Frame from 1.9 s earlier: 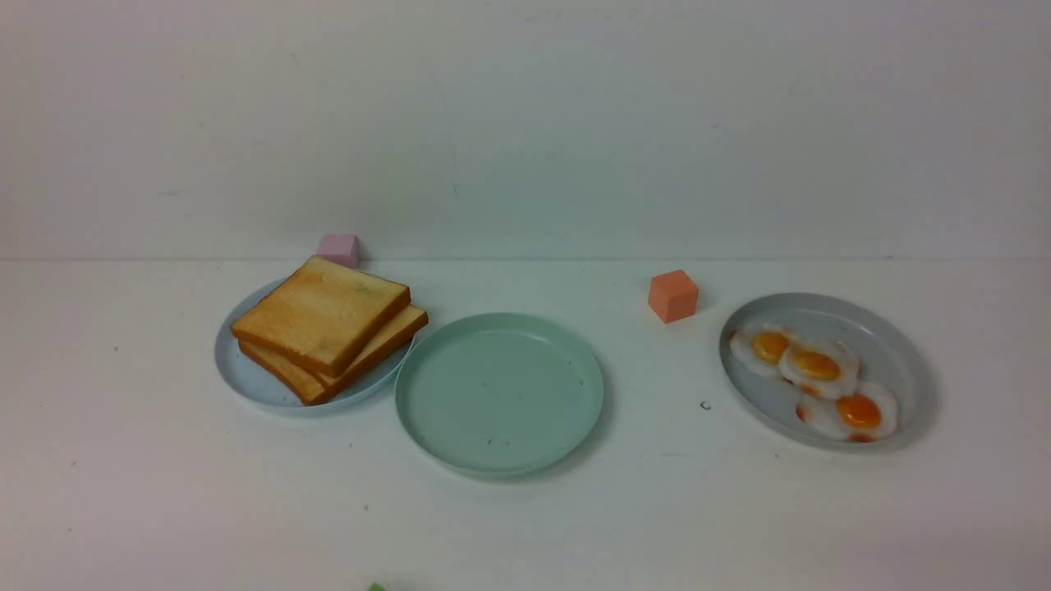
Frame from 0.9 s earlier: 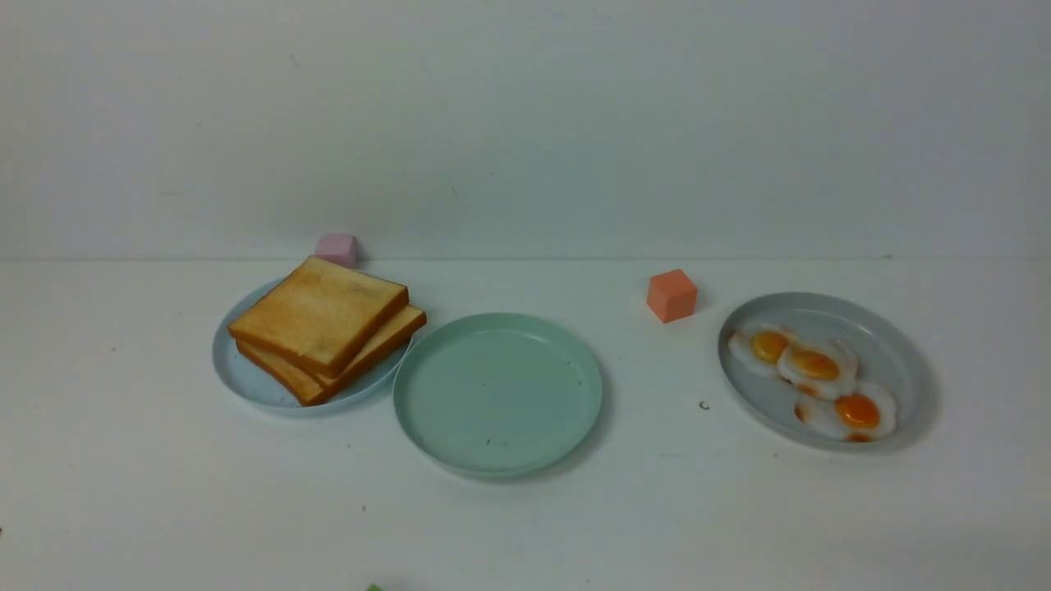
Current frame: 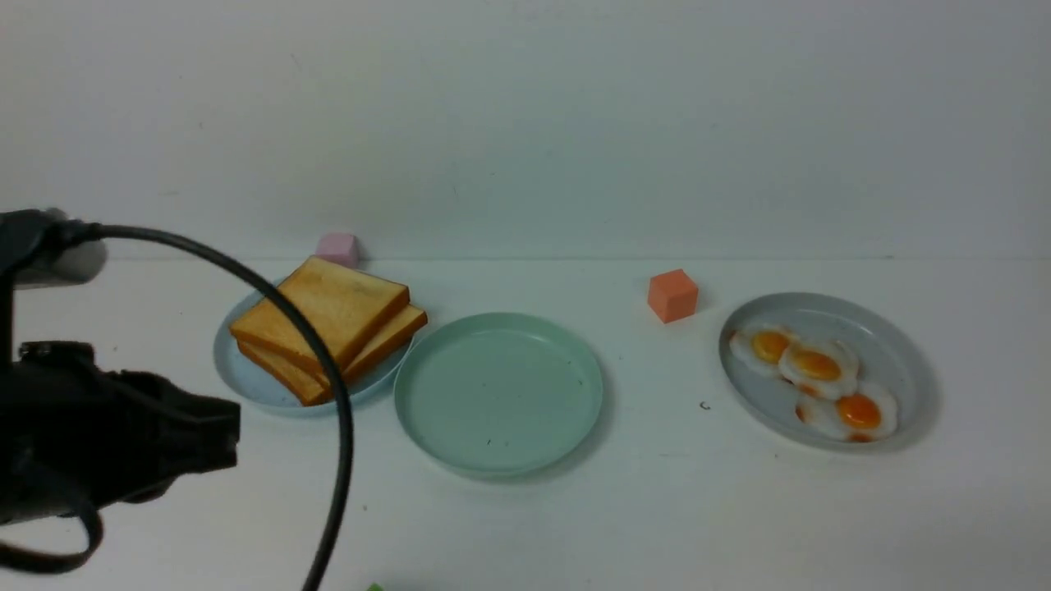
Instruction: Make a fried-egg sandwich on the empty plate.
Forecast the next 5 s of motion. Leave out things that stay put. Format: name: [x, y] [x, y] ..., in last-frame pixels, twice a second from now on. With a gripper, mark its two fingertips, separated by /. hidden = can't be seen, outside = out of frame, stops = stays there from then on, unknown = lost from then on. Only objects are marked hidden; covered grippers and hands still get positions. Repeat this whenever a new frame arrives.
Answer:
toast slice: [320, 315] [320, 315] [320, 315] [320, 315] [321, 314] [317, 314] [325, 246] [488, 356] [492, 371] [497, 387] [501, 399]
robot's left gripper: [228, 421]/[228, 421] [329, 334]/[329, 334] [340, 323]/[345, 325] [322, 312]/[362, 331] [326, 332]/[364, 352] [328, 333]/[352, 345] [344, 255]/[352, 260] [490, 367]/[497, 373] [510, 400]/[521, 414] [482, 356]/[518, 389] [316, 259]/[316, 259]
robot's right gripper: outside outside outside outside outside outside outside outside outside outside [914, 388]/[928, 382]

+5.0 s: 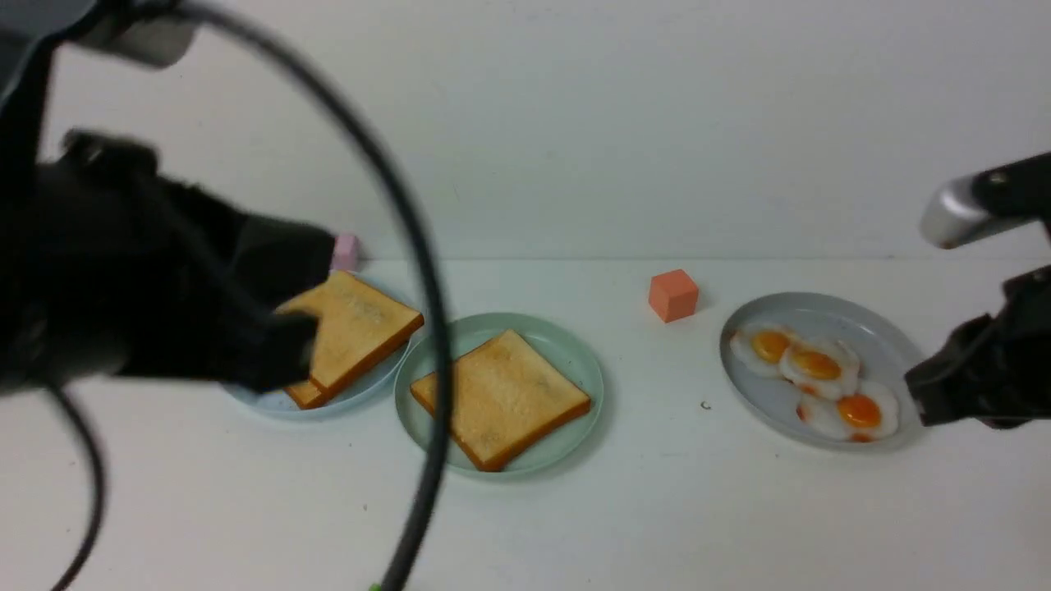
fried egg: [818, 366] [818, 366] [818, 366] [819, 366] [820, 366] [824, 363] [833, 356] [785, 314] [625, 330] [538, 357] [525, 366]
robot's left gripper: [316, 259]/[316, 259] [119, 469]/[119, 469] [117, 465]/[117, 465] [117, 465]/[117, 465] [117, 465]/[117, 465] [119, 467]/[119, 467] [119, 467]/[119, 467] [119, 467]/[119, 467] [80, 417]/[80, 417] [52, 387]/[52, 387] [52, 388]/[53, 388]
robot's right gripper: [914, 388]/[928, 382] [804, 363]/[839, 341] [795, 378]/[844, 346] [788, 398]/[839, 365] [793, 393]/[832, 365] [803, 393]/[839, 367] [834, 358]/[842, 353] [878, 299]/[888, 293] [592, 316]/[601, 308] [525, 342]/[533, 335] [524, 352]/[531, 344]

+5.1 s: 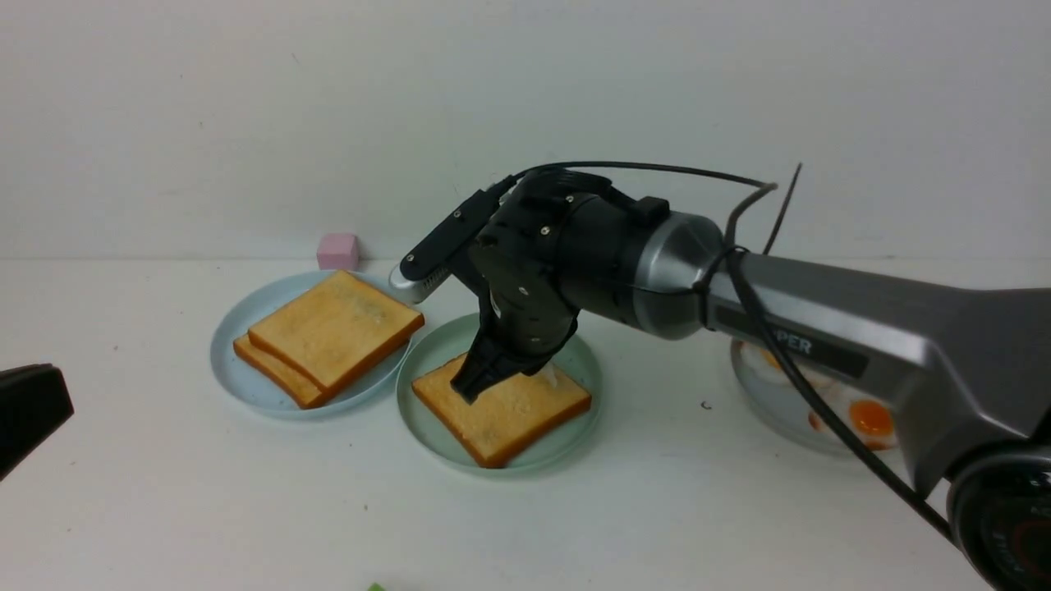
toast slice: [335, 333] [335, 333] [335, 333] [335, 333] [335, 333] [334, 330] [334, 327] [330, 320] [314, 294] [402, 305] [487, 364]
fried egg: [524, 368] [499, 391] [499, 391] [499, 391] [499, 391] [499, 391] [499, 391] [499, 391] [499, 391] [499, 391] hidden
robot's left gripper: [52, 388]/[53, 388] [54, 392]/[56, 393] [89, 423]/[92, 424] [325, 400]/[325, 400] [324, 341]/[324, 341] [334, 330]/[372, 346] [330, 340]/[370, 365] [341, 349]/[358, 360] [332, 302]/[337, 305] [472, 325]/[476, 329] [499, 388]/[503, 392]
robot's right gripper: [522, 353]/[529, 346] [469, 377]/[503, 350] [512, 323]/[562, 289] [796, 291]/[796, 291] [997, 385]/[998, 385] outside outside outside outside outside outside

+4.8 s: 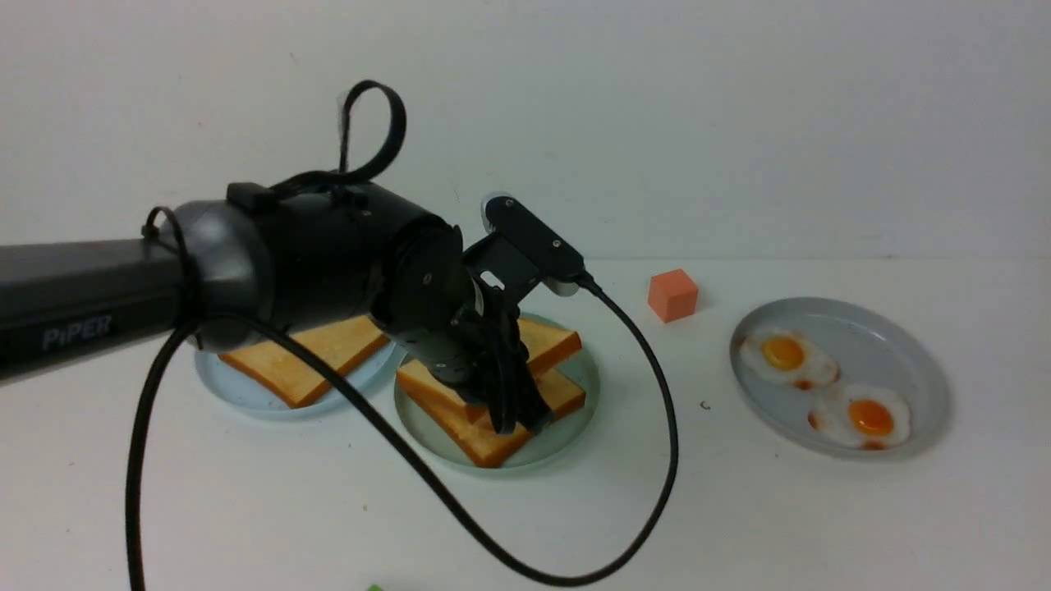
robot's left gripper: [504, 381]/[508, 385] [497, 387]/[501, 391] [499, 383]/[502, 387] [501, 377]/[503, 381] [505, 391]/[508, 394] [499, 393]/[520, 418] [506, 368]/[535, 395] [446, 112]/[446, 112] [79, 441]/[79, 441] outside outside

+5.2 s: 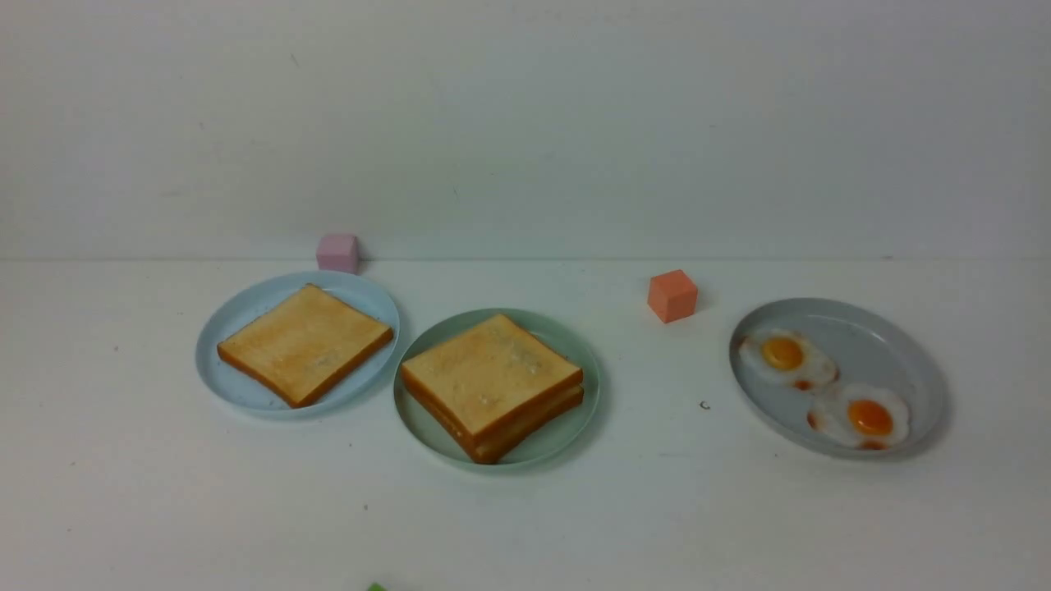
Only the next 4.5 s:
robot's left gripper: outside outside outside outside [59, 579]/[59, 579] outside stops

